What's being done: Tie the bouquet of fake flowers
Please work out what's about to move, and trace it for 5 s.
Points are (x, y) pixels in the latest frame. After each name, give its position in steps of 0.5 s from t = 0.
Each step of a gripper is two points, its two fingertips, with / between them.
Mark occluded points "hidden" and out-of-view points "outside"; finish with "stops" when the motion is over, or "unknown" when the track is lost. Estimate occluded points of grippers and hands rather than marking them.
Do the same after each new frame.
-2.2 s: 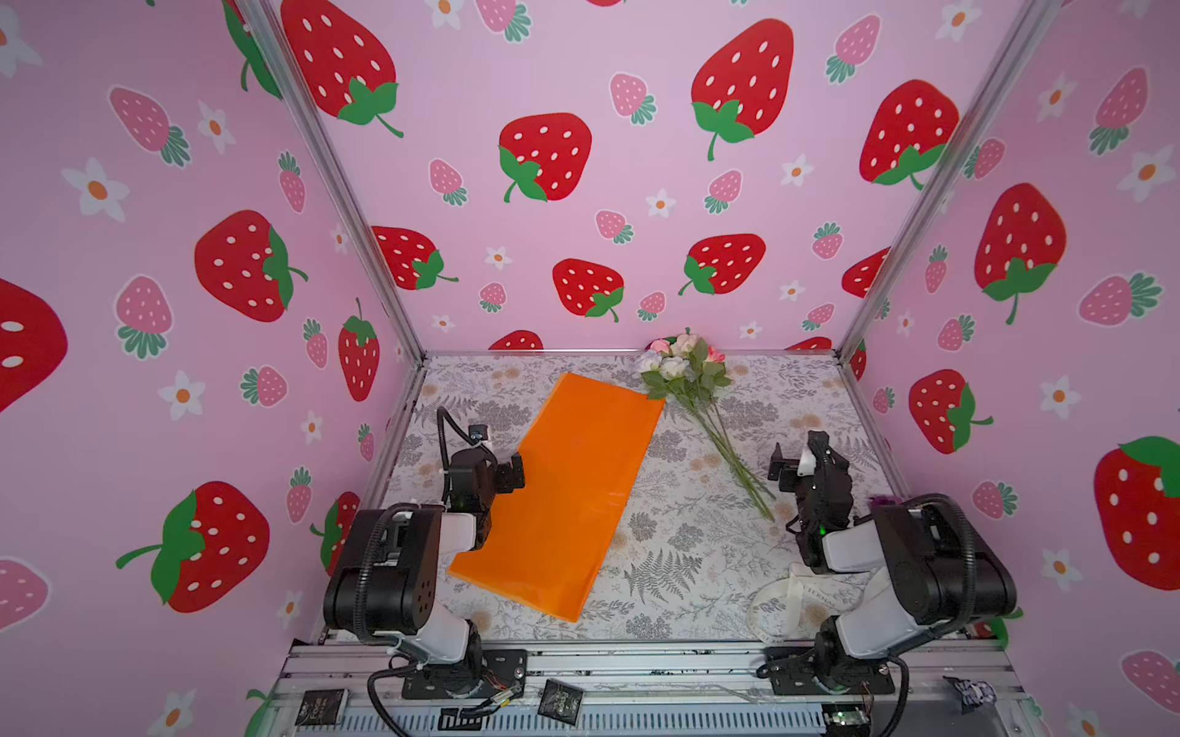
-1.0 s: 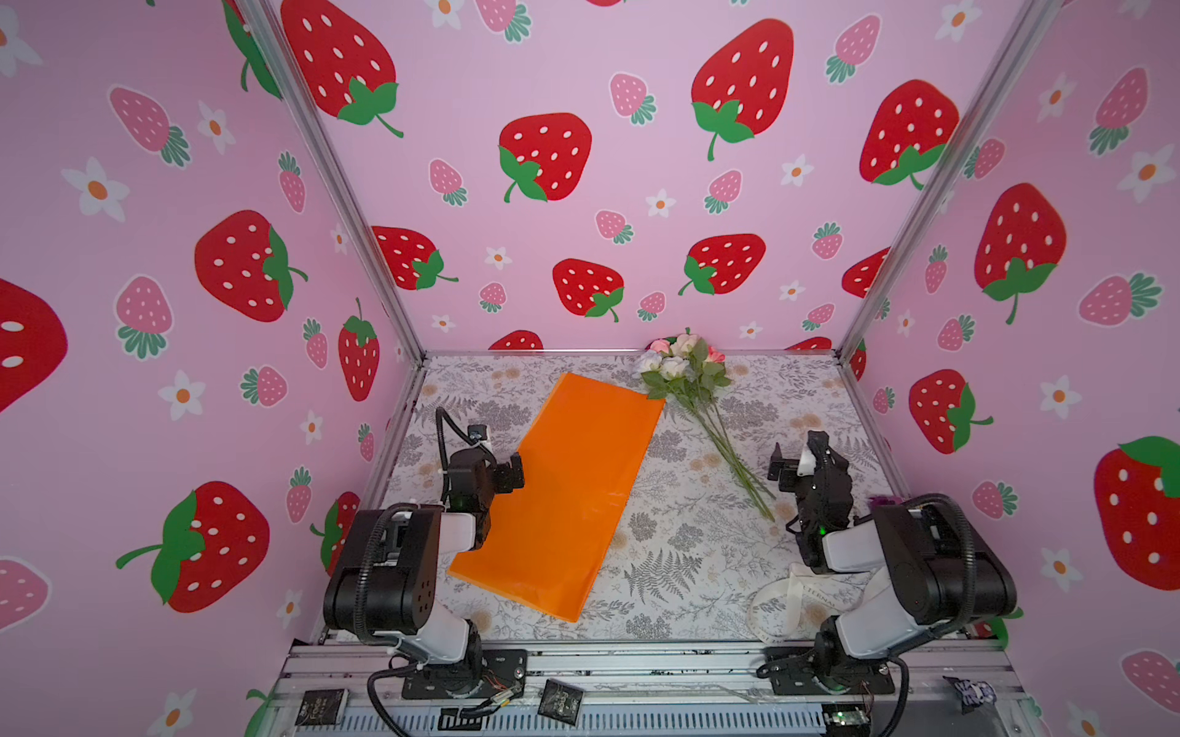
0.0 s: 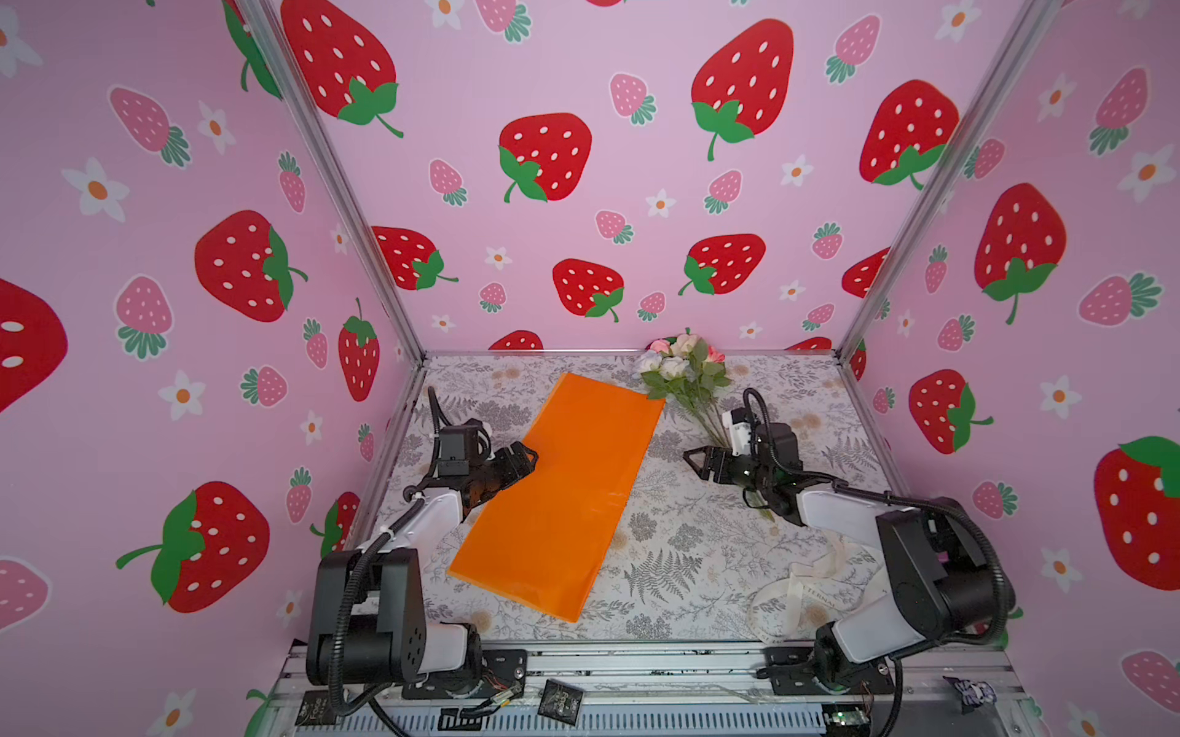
orange wrapping paper: (562, 494) (562, 494) (565, 494) (575, 496) (573, 497) (573, 497) (576, 497) (587, 490) stops
white rose with green stem: (710, 418) (715, 416) (736, 406) stops
coral pink rose: (723, 411) (727, 408) (747, 397) stops
cream rose: (712, 404) (715, 401) (728, 390) stops
small pink rose: (697, 400) (700, 398) (711, 388) stops
white rose with dark stem: (691, 411) (695, 409) (711, 401) stops
left gripper: (525, 444)/(535, 464) (558, 464)/(568, 482) (603, 474)/(614, 494) (632, 462)/(642, 483) (577, 457)/(586, 479) (534, 473)/(545, 495) (533, 481)/(543, 501) (527, 482)/(535, 502) (531, 495)/(541, 513) (557, 531)/(543, 557) (569, 547)/(545, 575)
right gripper: (686, 453)/(701, 477) (680, 432)/(692, 450) (710, 409)/(719, 425) (711, 436)/(724, 451) (671, 481)/(686, 498) (642, 492)/(656, 510) (635, 489)/(646, 503) (639, 465)/(647, 476) (647, 453)/(655, 464) (648, 485)/(663, 501) (637, 519)/(656, 534)

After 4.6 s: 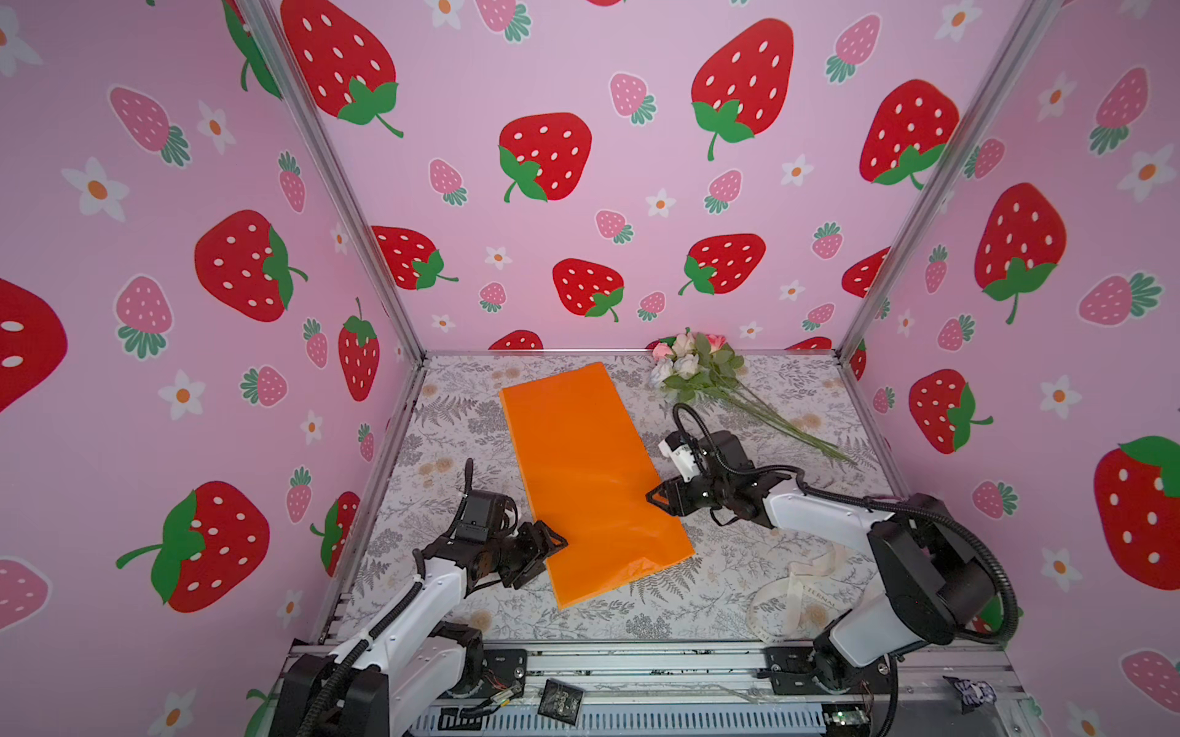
orange wrapping paper: (594, 485) (594, 485) (594, 485) (594, 485) (594, 485) (594, 485) (598, 488) (623, 476) (645, 465) (644, 469) (612, 481)
left gripper: (564, 540)/(542, 569) (570, 549)/(546, 577) (571, 543)/(548, 570) (573, 537)/(551, 563) (572, 518)/(562, 531) (575, 508)/(569, 516) (577, 473)/(565, 489) (599, 461)/(596, 477) (612, 465)/(616, 480) (598, 486)/(601, 501) (572, 512)/(574, 527)
right gripper: (647, 496)/(664, 512) (634, 525)/(655, 540) (634, 527)/(655, 542) (634, 528)/(655, 543) (624, 549)/(649, 569) (604, 532)/(618, 547) (646, 477)/(655, 491) (702, 456)/(706, 478) (745, 450)/(744, 476) (763, 456)/(759, 477) (745, 457)/(740, 471)

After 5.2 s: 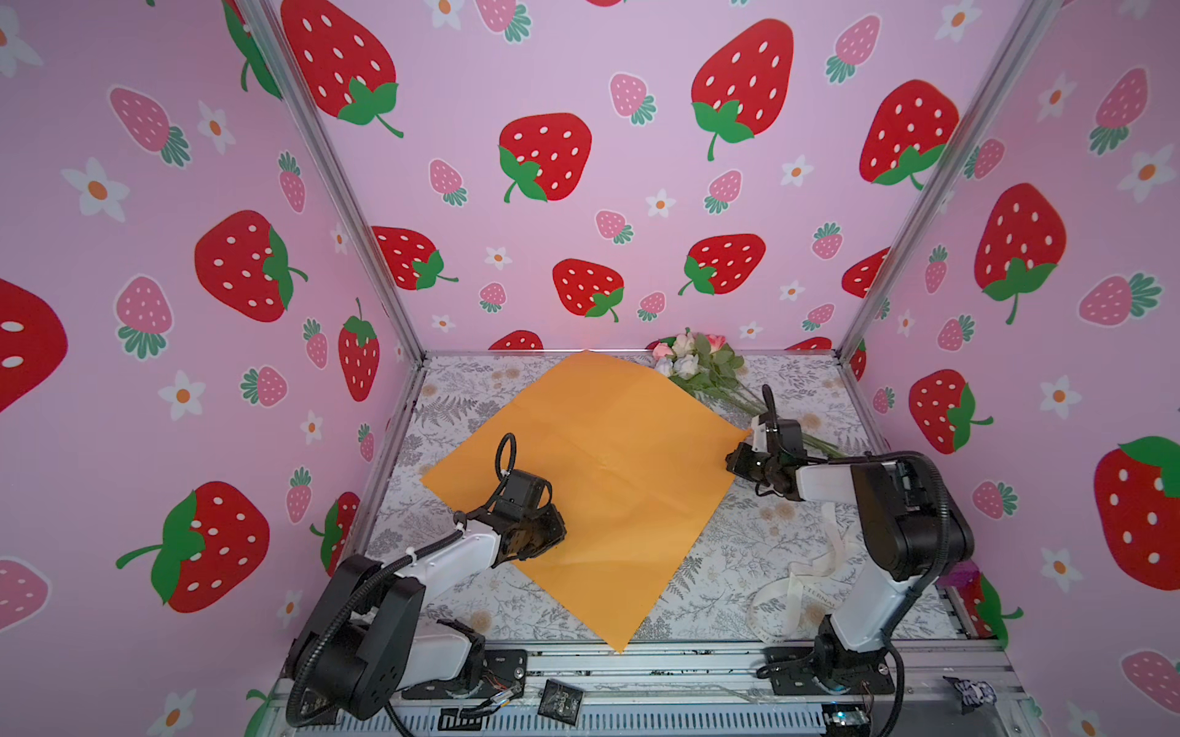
orange wrapping paper: (594, 485) (570, 507) (600, 505) (611, 505) stops
left gripper: (560, 521)/(562, 536) (542, 538)/(542, 553) (567, 496)/(571, 511) (579, 469)/(586, 485) (562, 459)/(570, 475) (560, 450)/(568, 464) (570, 433)/(577, 446) (553, 440)/(560, 455) (566, 438)/(573, 452) stops
right gripper: (730, 455)/(726, 466) (699, 450)/(701, 462) (726, 455)/(723, 468) (735, 453)/(734, 467) (712, 446)/(721, 462) (697, 461)/(706, 475) (704, 461)/(714, 477) (708, 459)/(715, 475) (733, 423)/(742, 441) (745, 398)/(756, 415) (743, 402)/(752, 416)

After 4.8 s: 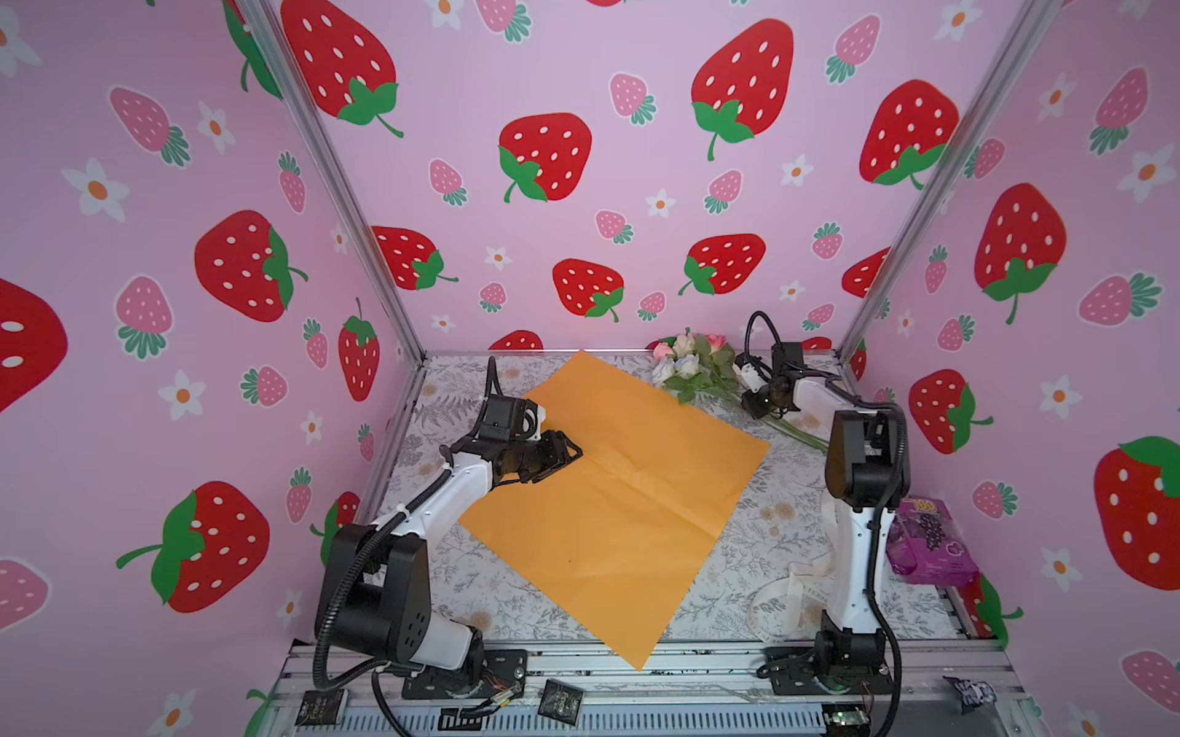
white rose with green stem: (743, 400) (740, 404) (695, 406) (650, 408) (613, 416) (599, 438) (593, 441) stops
left gripper: (572, 440)/(581, 453) (571, 441)/(580, 454) (556, 447)/(563, 462) (542, 453)/(547, 470) (528, 459)/(531, 477) (518, 465)/(522, 483) (518, 466)/(522, 485) (520, 468)/(524, 486) (527, 468)/(531, 486) (571, 467)/(577, 485) (616, 466)/(624, 483)
right gripper: (743, 402)/(752, 416) (740, 404)/(747, 415) (697, 408)/(703, 418) (653, 413)/(658, 421) (616, 423)/(620, 431) (601, 444)/(605, 452) (593, 450)/(597, 457) (586, 456)/(590, 464) (593, 443)/(597, 458) (665, 424)/(671, 440) (737, 404)/(744, 422)

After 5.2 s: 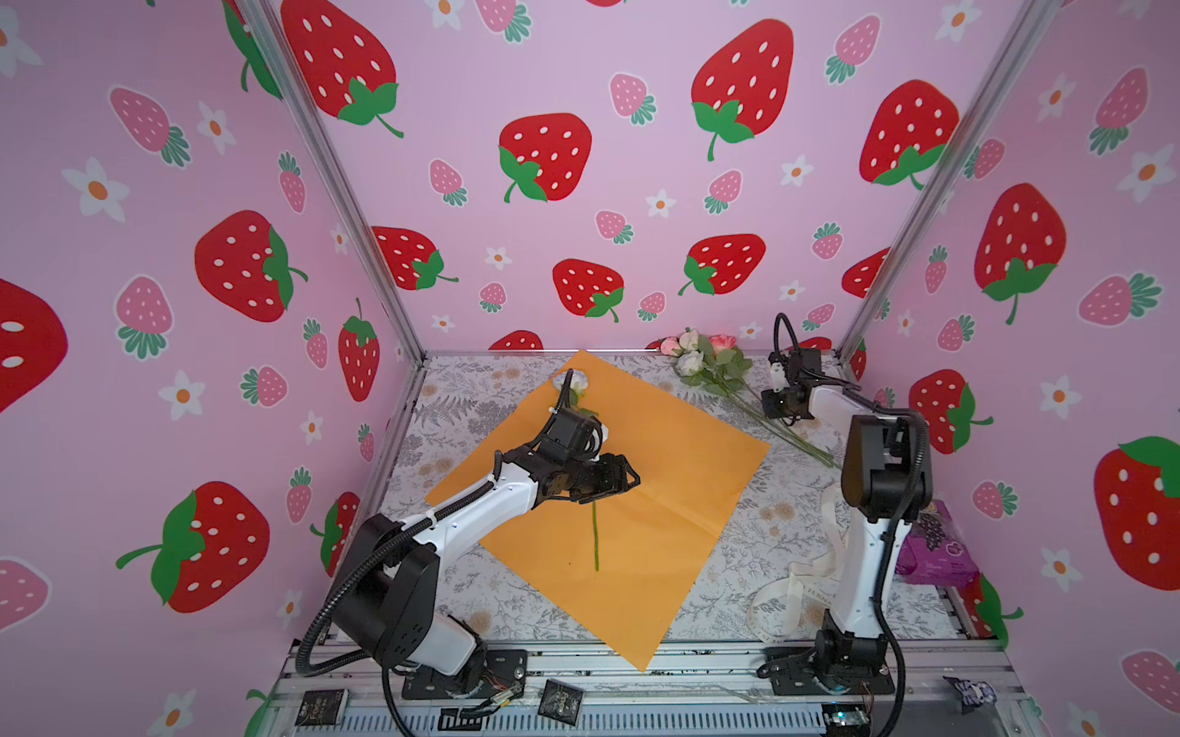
coral pink rose: (758, 394) (759, 391) (766, 367) (725, 380) (652, 416) (608, 441) stops
left gripper: (631, 466)/(640, 483) (626, 456)/(634, 473) (582, 447)/(587, 471) (554, 454)/(558, 478) (537, 470)/(542, 493) (529, 478)/(535, 500) (550, 471)/(558, 493) (591, 462)/(601, 487) (634, 457)/(643, 484) (651, 455)/(660, 483) (646, 454)/(656, 482)
right gripper: (761, 398)/(769, 416) (758, 394)/(763, 409) (760, 380)/(763, 393) (718, 392)/(720, 403) (645, 421)/(648, 430) (599, 441)/(603, 449) (638, 422)/(643, 434) (706, 394)/(715, 413) (732, 404)/(742, 422) (744, 414)/(752, 430) (748, 411)/(753, 423)

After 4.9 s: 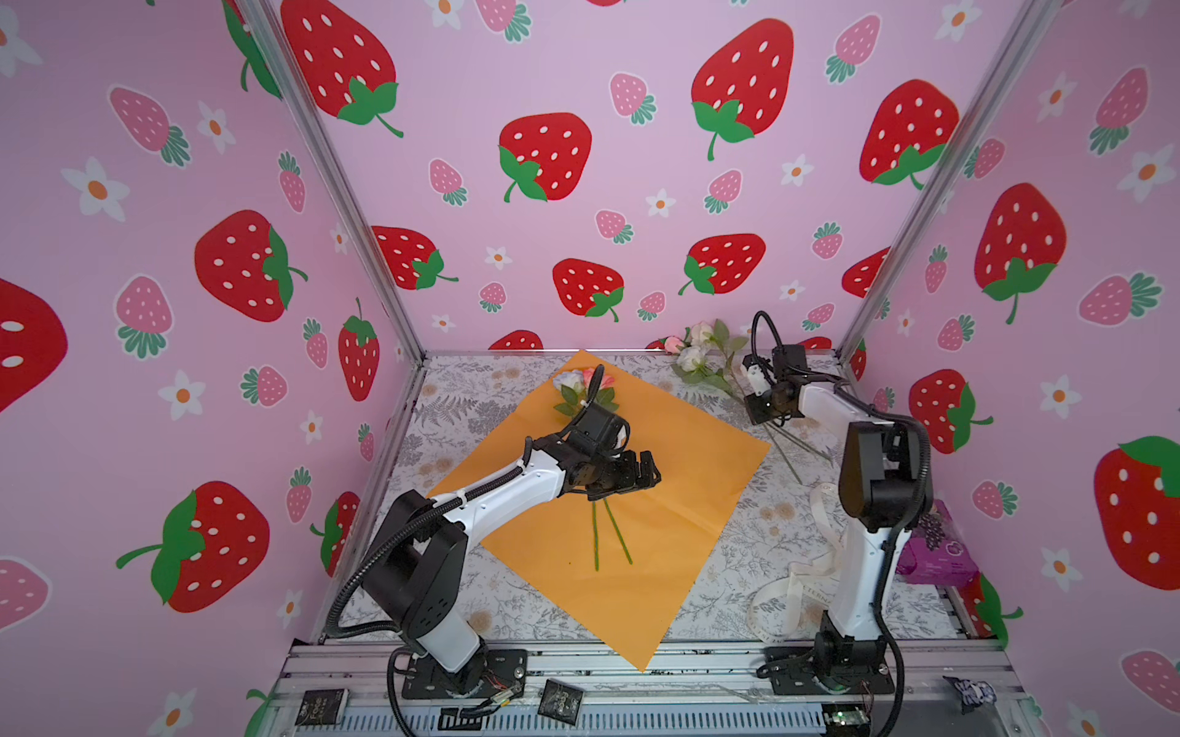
cream rose: (741, 391) (741, 398) (645, 426) (627, 444) stops
small pink rose: (721, 387) (721, 387) (721, 387) (721, 387) (721, 387) (721, 387) (721, 387) (721, 387) (726, 392) (726, 395) (702, 437)
white rose with dark stem: (736, 396) (730, 404) (730, 404) (730, 404) (730, 404) (730, 404) (730, 404) (730, 404) (732, 402) (729, 396) (702, 422)
left gripper: (649, 453)/(658, 481) (636, 455)/(645, 485) (556, 458)/(567, 487) (537, 470)/(548, 497) (542, 470)/(553, 496) (593, 462)/(605, 488) (643, 453)/(656, 481) (666, 450)/(678, 477) (666, 450)/(678, 477) (658, 451)/(671, 480) (649, 457)/(660, 486)
right gripper: (749, 409)/(754, 422) (745, 418)/(750, 429) (642, 440)/(647, 450) (619, 461)/(625, 470) (614, 472)/(621, 483) (684, 440)/(690, 455) (754, 409)/(758, 427) (741, 415)/(750, 433) (741, 415)/(749, 429) (745, 420)/(752, 432) (719, 457)/(726, 466)

